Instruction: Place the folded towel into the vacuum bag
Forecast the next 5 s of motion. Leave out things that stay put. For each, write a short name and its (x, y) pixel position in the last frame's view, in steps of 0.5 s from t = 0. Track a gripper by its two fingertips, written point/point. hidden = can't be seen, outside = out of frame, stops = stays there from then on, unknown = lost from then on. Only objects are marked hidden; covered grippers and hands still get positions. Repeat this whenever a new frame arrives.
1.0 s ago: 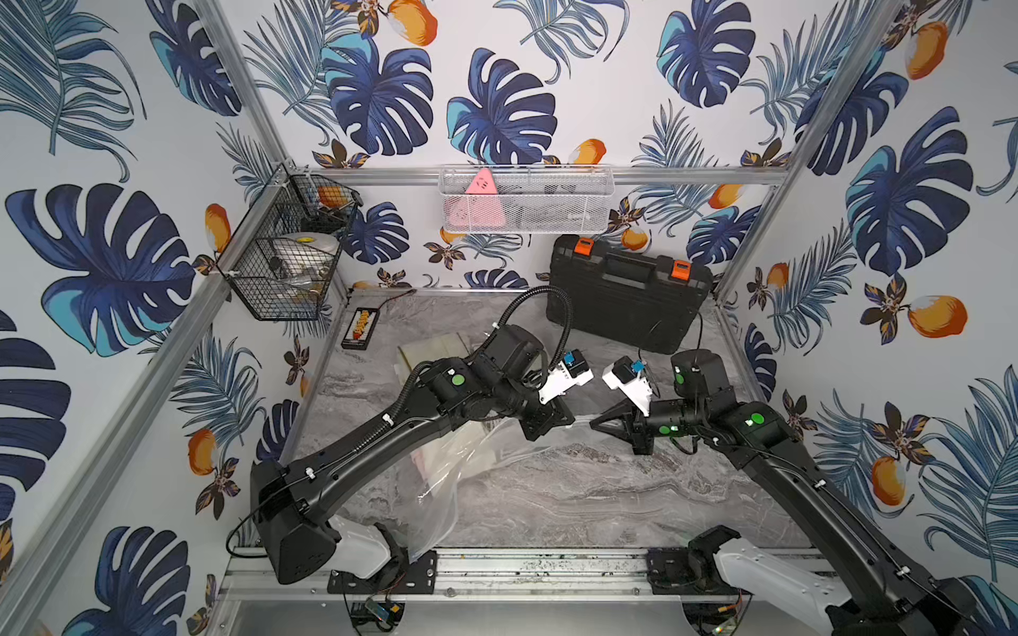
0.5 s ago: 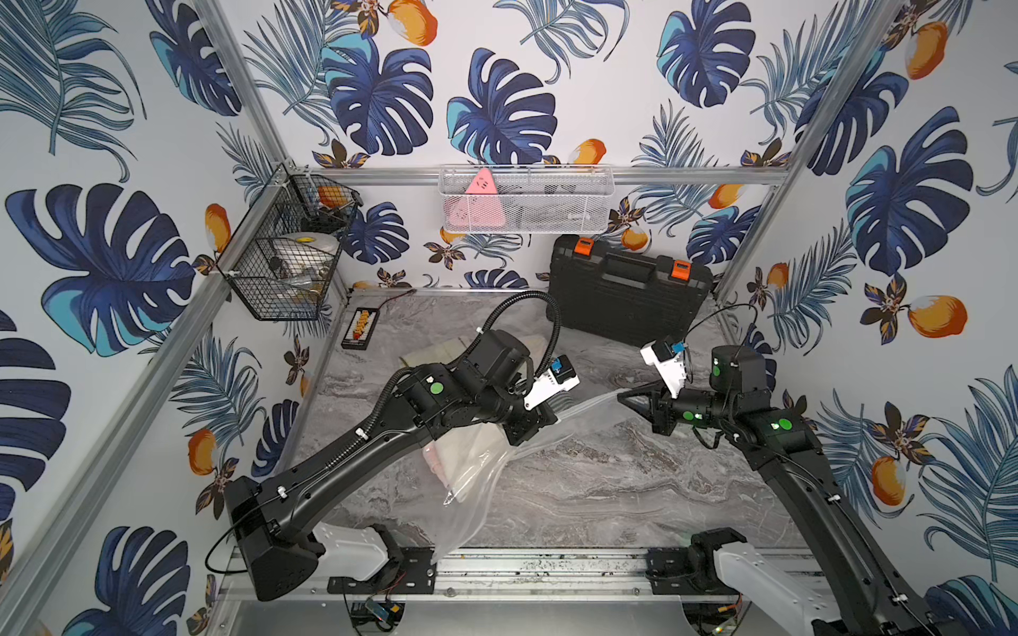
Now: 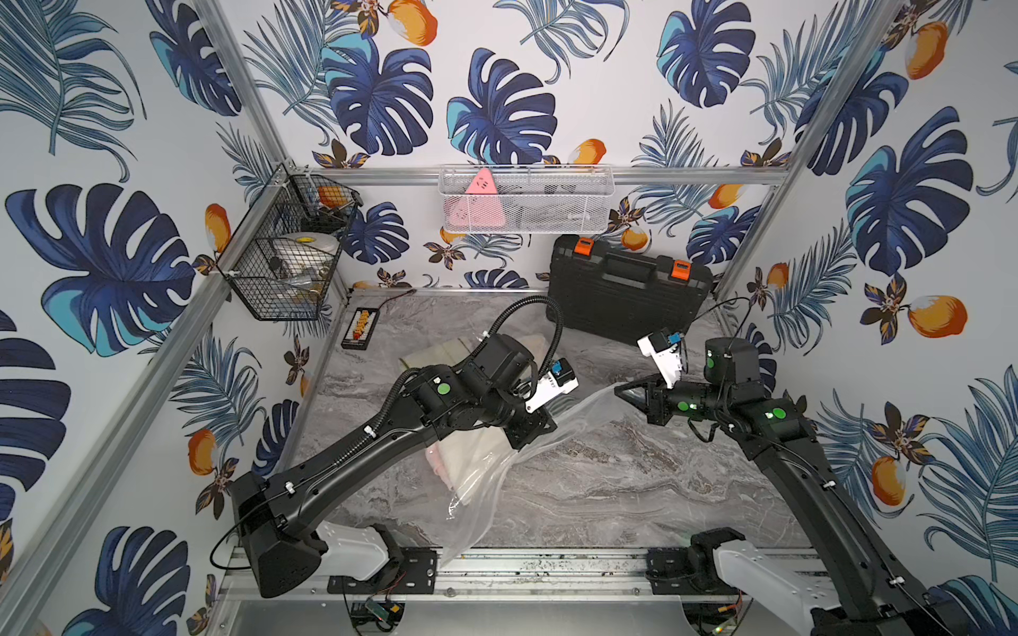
clear plastic vacuum bag: (501, 426) (500, 425) (499, 425) (509, 417) (522, 407) (530, 399) (535, 398) (555, 425) (555, 443) (520, 432) (507, 426)
pale green folded towel: (441, 367) (441, 367) (441, 367) (441, 367) (444, 369) (449, 374) (450, 374) (450, 374) (450, 374) (441, 351) (437, 339)
green striped folded towel: hidden hidden hidden hidden (557, 391) (562, 390) (564, 390) (575, 402) (575, 405) (545, 400) (530, 399)
white folded towel: (472, 455) (472, 455) (472, 455) (476, 452) (495, 448) (515, 445) (521, 444) (527, 447) (524, 448) (485, 432) (465, 418)
pink folded towel: (449, 448) (449, 448) (449, 448) (453, 448) (471, 447) (484, 444) hidden hidden (493, 453) (456, 406) (441, 385)
robot's left gripper: (550, 419)/(555, 428) (546, 414)/(556, 429) (544, 421)/(545, 423) (545, 413)/(547, 415) (535, 422)/(537, 425) (518, 441)/(520, 443) (502, 458)/(504, 460) (505, 467)/(518, 477) (509, 454)/(525, 461) (477, 432)/(495, 435) (467, 446)/(486, 446)
robot's right gripper: (615, 390)/(615, 390) (608, 392)/(608, 392) (609, 390)/(609, 390) (627, 372)/(627, 372) (646, 352)/(646, 352) (659, 344)/(659, 344) (664, 343)/(664, 343) (642, 318)/(657, 318) (563, 452)/(573, 450) (504, 448)/(512, 450) (532, 423)/(543, 424)

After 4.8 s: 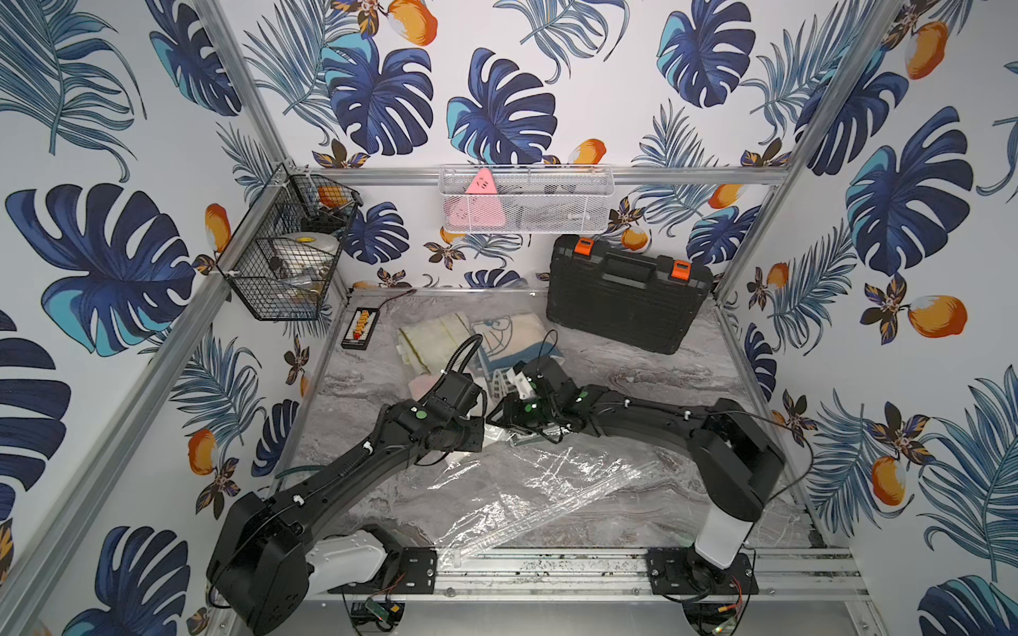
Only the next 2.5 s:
robot's left gripper: (464, 435)/(483, 436) (458, 441)/(476, 438) (435, 404)/(461, 404) (389, 401)/(422, 398) (391, 387)/(429, 384) (401, 383)/(439, 382)
robot's right gripper: (487, 421)/(496, 424) (539, 452)/(549, 451) (549, 417)/(576, 411) (657, 394)/(690, 400) (633, 387)/(670, 388) (644, 377)/(682, 383)

